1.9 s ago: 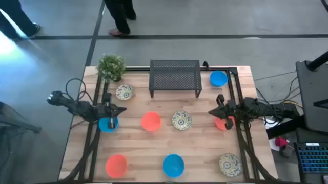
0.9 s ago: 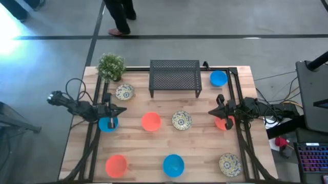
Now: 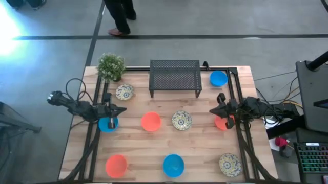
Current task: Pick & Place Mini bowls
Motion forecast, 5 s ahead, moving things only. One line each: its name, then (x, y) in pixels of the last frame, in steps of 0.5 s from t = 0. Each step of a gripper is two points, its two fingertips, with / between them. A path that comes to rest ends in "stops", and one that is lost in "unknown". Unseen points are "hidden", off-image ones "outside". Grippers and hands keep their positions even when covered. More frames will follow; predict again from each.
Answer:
robot's right gripper: (210, 110)/(210, 110) (213, 107)/(213, 107) (217, 99)/(217, 99) (208, 100)/(208, 100) (210, 93)/(210, 93) (213, 91)/(213, 91) (219, 95)/(219, 95) (219, 96)/(219, 96) (219, 97)/(219, 97) (217, 95)/(219, 92) (216, 87)/(219, 85)

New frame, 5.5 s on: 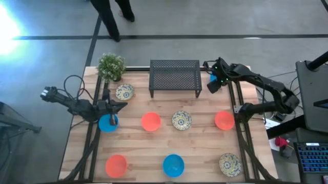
blue mini bowl: (218, 78) (218, 78) (218, 78) (218, 78) (221, 79) (223, 75) (215, 73) (205, 73) (193, 75) stops
robot's right gripper: (214, 85)/(217, 83) (212, 85)/(215, 83) (213, 85)/(215, 83) (212, 86)/(214, 85) (213, 85)/(213, 85) (216, 80)/(216, 80) (213, 76)/(213, 76) (201, 86)/(201, 86) (193, 87)/(193, 87) stops

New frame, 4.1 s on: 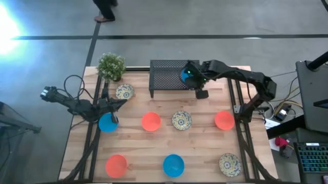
robot's right gripper: (193, 86)/(193, 86) (193, 85)/(193, 85) (193, 85)/(193, 85) (193, 86)/(193, 86) (193, 86)/(193, 86) (193, 85)/(193, 85) (193, 84)/(193, 84) (192, 84)/(192, 84) (192, 86)/(192, 82) (191, 84)/(190, 80) (192, 76)/(192, 71)

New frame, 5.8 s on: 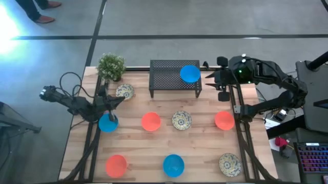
robot's left gripper: (128, 100)/(128, 100) (129, 97)/(129, 97) (133, 102)/(133, 102) stops
robot's right gripper: (206, 85)/(205, 79) (208, 90)/(207, 85) (213, 93)/(212, 88) (216, 95)/(215, 91) (219, 102)/(220, 99) (219, 108)/(221, 104) (221, 112)/(223, 108) (220, 114)/(221, 109) stops

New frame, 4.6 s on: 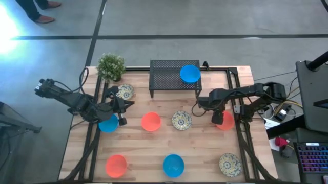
coral red mini bowl: (224, 120) (223, 120) (222, 120) (218, 119) (213, 113) (205, 98) (198, 84) (192, 76) (188, 73) stops
robot's left gripper: (135, 102)/(135, 102) (135, 102)/(135, 102) (135, 102)/(135, 102) (135, 102)/(135, 102) (135, 102)/(135, 102) (143, 104)/(143, 104) (148, 94)/(150, 97) (163, 93)/(165, 96) (174, 87)/(177, 90) (179, 84)/(182, 86) (175, 79)/(178, 81)
robot's right gripper: (219, 115)/(220, 111) (219, 116)/(220, 112) (219, 114)/(219, 114) (218, 112)/(218, 112) (214, 105)/(214, 105) (209, 89)/(209, 89) (204, 75)/(204, 75) (198, 68)/(198, 68) (195, 65)/(195, 65) stops

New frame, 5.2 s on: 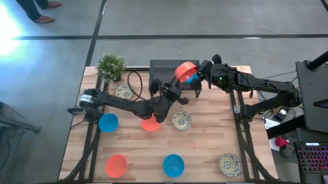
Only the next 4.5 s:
coral red mini bowl: (186, 72) (185, 70) (185, 70) (184, 72) (181, 71) (171, 64) (166, 65) (167, 73) (166, 76) (170, 75)
robot's left gripper: (175, 76)/(178, 78) (175, 72)/(177, 74) (175, 72)/(175, 72) (174, 72)/(174, 72) (170, 70)/(170, 70) (159, 62)/(159, 62) (163, 64)/(163, 64) (160, 65)/(160, 65) (160, 68)/(160, 68) (164, 67)/(164, 67)
robot's right gripper: (193, 65)/(193, 65) (193, 65)/(193, 65) (193, 66)/(194, 66) (190, 69)/(193, 66) (196, 72)/(199, 66) (205, 73)/(208, 67) (205, 73)/(209, 67) (206, 74)/(209, 68) (205, 79)/(207, 73) (203, 87)/(204, 80)

